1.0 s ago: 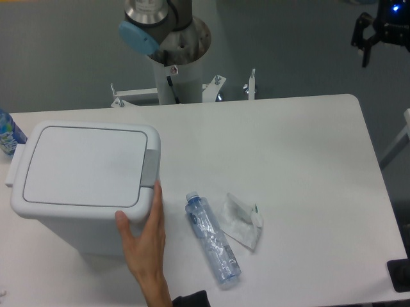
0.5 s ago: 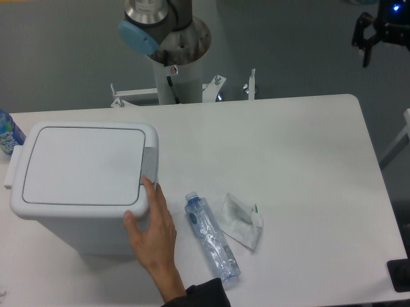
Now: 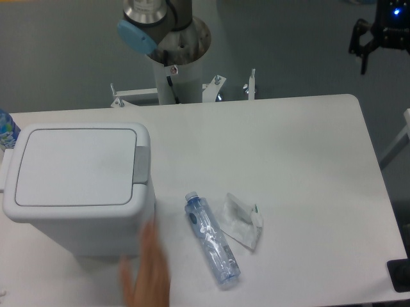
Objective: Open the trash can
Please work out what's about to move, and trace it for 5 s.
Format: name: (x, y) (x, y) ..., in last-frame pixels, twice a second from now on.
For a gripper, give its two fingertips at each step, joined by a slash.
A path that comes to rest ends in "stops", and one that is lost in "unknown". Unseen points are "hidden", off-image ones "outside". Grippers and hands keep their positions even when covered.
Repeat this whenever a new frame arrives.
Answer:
gripper: outside/(366, 72) (401, 96)/(348, 96) (379, 115)/(325, 121) (331, 138)/(280, 145) (265, 160)/(216, 163) (229, 166)/(180, 168) (208, 169)/(160, 170) (193, 170)/(145, 171) stops

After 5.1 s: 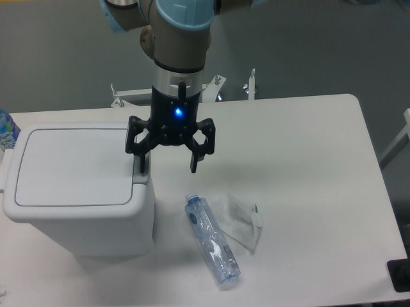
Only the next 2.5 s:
white trash can lid: (76, 167) (76, 167) (56, 157) (22, 141) (13, 142) (13, 142)
gripper: (191, 171)/(143, 171) (191, 171)/(144, 171) (192, 172)/(144, 172) (192, 173)/(145, 174) (214, 168)/(164, 171) (325, 135)/(273, 146)

